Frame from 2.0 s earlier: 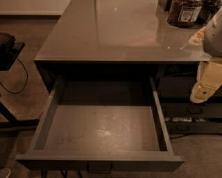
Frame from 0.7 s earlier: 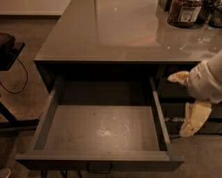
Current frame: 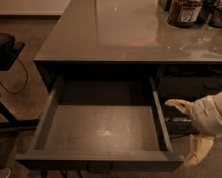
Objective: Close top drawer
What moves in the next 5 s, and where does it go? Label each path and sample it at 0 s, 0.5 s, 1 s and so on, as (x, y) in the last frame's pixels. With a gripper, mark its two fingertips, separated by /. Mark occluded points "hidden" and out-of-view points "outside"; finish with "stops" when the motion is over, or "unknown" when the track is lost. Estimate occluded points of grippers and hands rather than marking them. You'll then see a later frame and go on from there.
robot gripper: (166, 103)/(186, 165) (170, 115)/(197, 177) (169, 122)/(198, 177) (169, 129)/(194, 177) (168, 145)/(184, 177) outside outside outside outside (160, 177)/(160, 177) (154, 177)/(154, 177)

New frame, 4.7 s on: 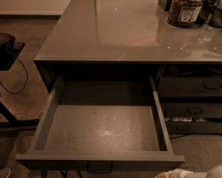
gray drawer with metal handle: (101, 123) (101, 123) (101, 123) (101, 122) (102, 116) (102, 108) (103, 101) (103, 96) (103, 94) (104, 92) (104, 90)
robot gripper: (155, 177)/(155, 177) (153, 177)/(153, 177) (148, 173)/(148, 175) (144, 167)/(143, 170) (140, 158)/(140, 161) (137, 144)/(136, 147) (135, 134)/(135, 137) (137, 125)/(136, 128) (140, 119)/(140, 121) (142, 115)/(142, 117) (143, 112)/(142, 114)

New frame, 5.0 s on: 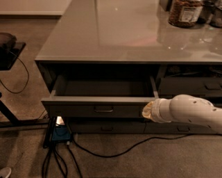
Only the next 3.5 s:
gray drawer with metal handle: (104, 90) (104, 88) (104, 86) (104, 84) stops
robot gripper: (143, 112)/(142, 114) (141, 108)/(141, 110) (140, 104)/(140, 106) (141, 101)/(141, 103) (140, 97)/(140, 99) (140, 97)/(140, 99) (140, 96)/(140, 98) (140, 93)/(138, 105)

